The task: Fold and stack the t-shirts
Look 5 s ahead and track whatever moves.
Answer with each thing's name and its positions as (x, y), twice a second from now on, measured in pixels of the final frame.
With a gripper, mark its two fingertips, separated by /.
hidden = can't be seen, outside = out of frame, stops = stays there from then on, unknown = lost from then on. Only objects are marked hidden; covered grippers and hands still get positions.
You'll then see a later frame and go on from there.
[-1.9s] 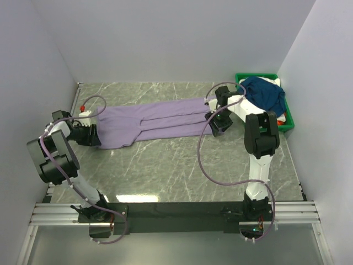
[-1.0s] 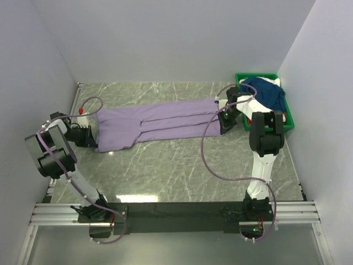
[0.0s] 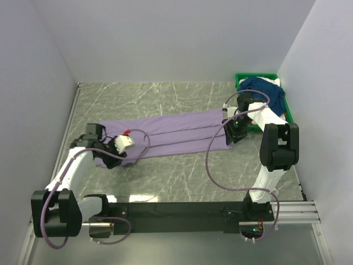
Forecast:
robot's left gripper: (117, 155)/(121, 164) (130, 157)/(132, 165) (129, 149)/(129, 149) (128, 123)/(129, 126) (111, 106)/(118, 113) (113, 136)/(119, 148) (115, 127)/(118, 136) (112, 116)/(112, 117) (106, 118)/(109, 120) (107, 120)/(110, 122) (109, 124)/(110, 124)

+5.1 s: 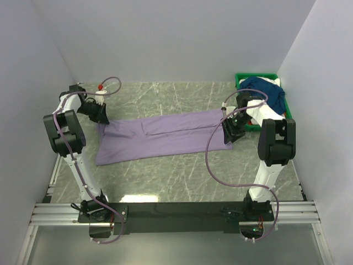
purple t-shirt: (162, 137) (161, 136) (162, 137) (162, 138) (162, 138) (160, 138) (162, 137) (162, 140) (160, 149) (159, 146) (158, 140)
robot's left gripper: (109, 123)/(109, 123) (109, 117)/(109, 117) (124, 145)/(124, 145) (116, 140)/(119, 143) (117, 150)/(119, 151) (116, 115)/(118, 116) (121, 102)/(124, 103) (127, 118)/(129, 118) (138, 118)/(140, 118) (147, 100)/(150, 100) (144, 107)/(147, 107)
robot's right gripper: (225, 143)/(231, 142) (225, 143)/(231, 142) (225, 143)/(231, 142) (223, 134)/(228, 133) (216, 133)/(218, 133) (204, 169)/(205, 169) (198, 142)/(199, 141) (192, 159)/(193, 159) (185, 176)/(186, 175) (198, 155)/(200, 155) (197, 151)/(198, 150)

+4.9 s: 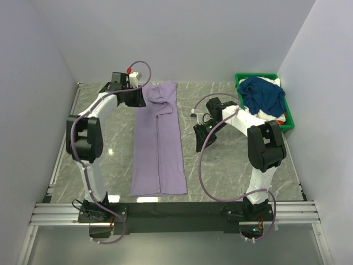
robot's left gripper: (143, 106)/(146, 106) (150, 120)/(153, 120) (149, 114)/(155, 115) (123, 126)/(131, 139) (129, 175)/(128, 187) (135, 181)/(131, 192) (138, 186)/(133, 194) (143, 192)/(139, 198) (146, 191)/(146, 192) (145, 191)/(145, 191) (145, 186)/(145, 186)
robot's right gripper: (197, 151)/(198, 151) (196, 149)/(197, 149) (195, 144)/(197, 143) (192, 170)/(193, 161) (186, 194)/(184, 186) (180, 195)/(178, 188) (176, 190)/(176, 190) (178, 189)/(178, 189) (180, 189)/(180, 189) (182, 190)/(182, 190) (184, 186)/(184, 186)

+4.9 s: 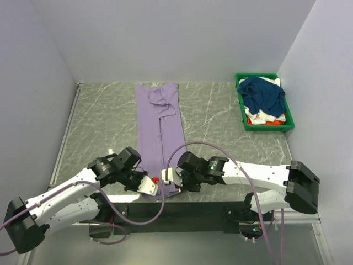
robot's left gripper: (146, 188)/(146, 188) (150, 186)/(146, 195) (154, 194)/(152, 198) (156, 192)/(155, 197) (157, 194)/(157, 194) (159, 194)/(159, 194) (159, 194)/(159, 194) (162, 191)/(162, 191) (161, 190)/(161, 190) (161, 184)/(159, 197) (154, 193)/(150, 202)

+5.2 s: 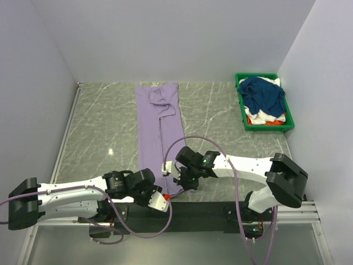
purple t-shirt: (161, 141) (161, 141) (161, 141) (162, 142) (161, 140) (160, 136) (160, 132) stops
robot's left gripper: (154, 194)/(151, 202) (154, 195)/(152, 200) (154, 196)/(154, 196) (156, 199)/(156, 199) (149, 173)/(149, 173) (143, 147)/(143, 148) (144, 138)/(144, 140) (146, 135)/(145, 136) (145, 134)/(144, 137) (135, 130)/(138, 141) (141, 159)/(142, 168)
robot's right gripper: (185, 189)/(185, 189) (185, 187)/(185, 187) (185, 186)/(185, 186) (186, 189)/(186, 189) (183, 164)/(183, 164) (177, 142)/(177, 142) (175, 136)/(175, 136) (179, 135)/(179, 135) (178, 132)/(178, 132) (182, 127)/(184, 122) (181, 154)/(182, 153)

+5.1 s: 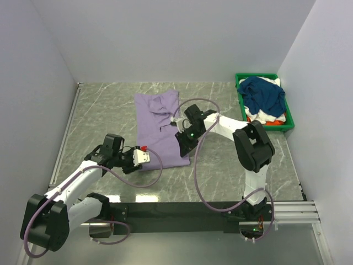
purple t-shirt: (161, 132) (161, 132) (161, 132) (161, 132) (162, 137) stops
robot's left gripper: (141, 159)/(142, 168) (140, 163)/(140, 174) (140, 166)/(139, 175) (141, 170)/(140, 172) (140, 175)/(138, 181) (141, 129)/(143, 136) (144, 130)/(147, 135) (143, 138)/(146, 141) (142, 141)/(145, 145) (143, 144)/(144, 145) (144, 143)/(144, 143)
robot's right gripper: (181, 156)/(182, 155) (181, 166)/(184, 163) (187, 171)/(187, 163) (184, 162)/(184, 162) (185, 174)/(185, 172) (181, 128)/(184, 121) (183, 141)/(186, 137) (182, 142)/(186, 140) (182, 144)/(186, 142) (184, 144)/(185, 143) (183, 142)/(183, 142)

